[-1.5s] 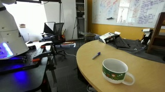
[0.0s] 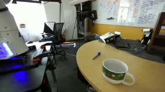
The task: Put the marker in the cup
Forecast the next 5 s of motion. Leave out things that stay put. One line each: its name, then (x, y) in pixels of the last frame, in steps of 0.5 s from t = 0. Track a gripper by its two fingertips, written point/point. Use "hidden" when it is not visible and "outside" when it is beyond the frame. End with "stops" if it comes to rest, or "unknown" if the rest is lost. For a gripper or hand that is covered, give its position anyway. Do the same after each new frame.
blue-capped gray marker: (96, 55) (96, 55) (96, 55) (96, 55) (96, 55) (96, 55) (97, 55) (99, 53) (100, 51) (103, 47) (107, 46)
gripper: (93, 26)/(84, 26) (96, 31)/(87, 31) (96, 34)/(87, 34) (100, 45)/(91, 44) (102, 51)/(93, 49) (101, 54)/(96, 53) (100, 53)/(98, 53) (103, 53)/(102, 52) (104, 51)/(103, 50) (108, 47)/(108, 46) (113, 45)/(113, 44)

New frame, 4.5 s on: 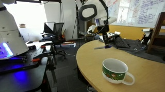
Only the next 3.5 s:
blue-capped gray marker: (103, 48) (107, 47) (106, 45) (111, 47) (120, 51) (126, 57) (123, 65) (117, 70)
gripper: (108, 47)/(107, 46) (113, 45)/(113, 45) (109, 43)/(111, 43) (114, 45)/(117, 45) (123, 48)/(126, 48) (132, 55)/(135, 55) (128, 63)/(131, 63) (124, 65)/(130, 64)

